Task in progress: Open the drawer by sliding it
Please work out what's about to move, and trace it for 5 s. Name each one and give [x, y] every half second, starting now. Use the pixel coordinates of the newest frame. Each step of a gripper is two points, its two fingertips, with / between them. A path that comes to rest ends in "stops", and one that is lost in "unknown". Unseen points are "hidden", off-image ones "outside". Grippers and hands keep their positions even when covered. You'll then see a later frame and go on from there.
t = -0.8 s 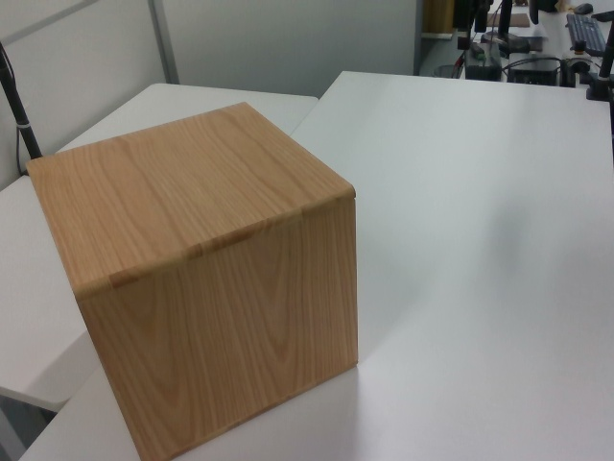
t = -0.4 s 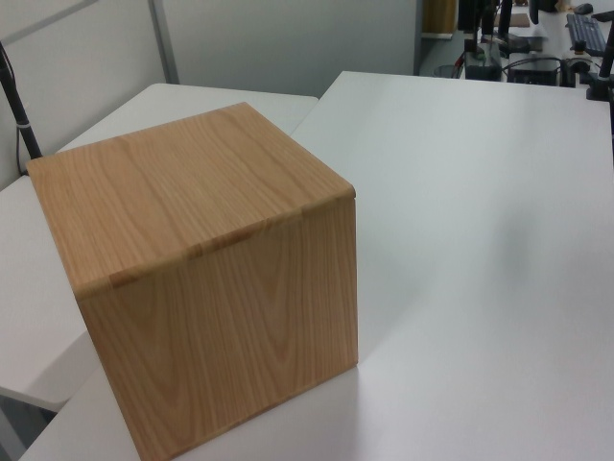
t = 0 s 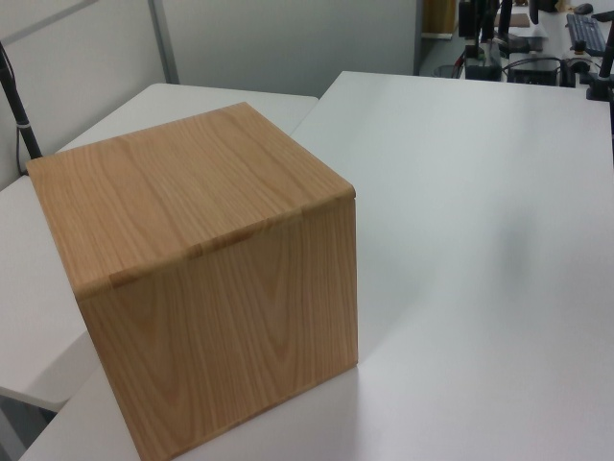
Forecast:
gripper: [488, 41]/[473, 59] [487, 42]/[473, 60] [485, 47]/[471, 66] [488, 45]/[474, 64] [477, 60]/[463, 77] [439, 80]/[415, 88] [382, 137]/[353, 133] [328, 162]/[310, 157] [320, 174]/[302, 168] [309, 178]/[302, 176] [314, 175]/[307, 173]

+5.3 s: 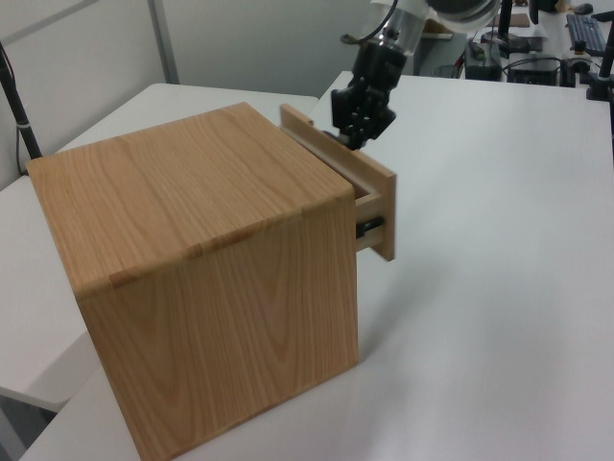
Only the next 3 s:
wooden drawer: [290, 192] [341, 172] [377, 157] stops
gripper: [345, 164]/[339, 162] [394, 142]/[389, 141] [431, 126]/[426, 124] [464, 94]/[448, 85] [509, 49]/[491, 53] [512, 33]/[501, 51] [500, 26]/[489, 45]

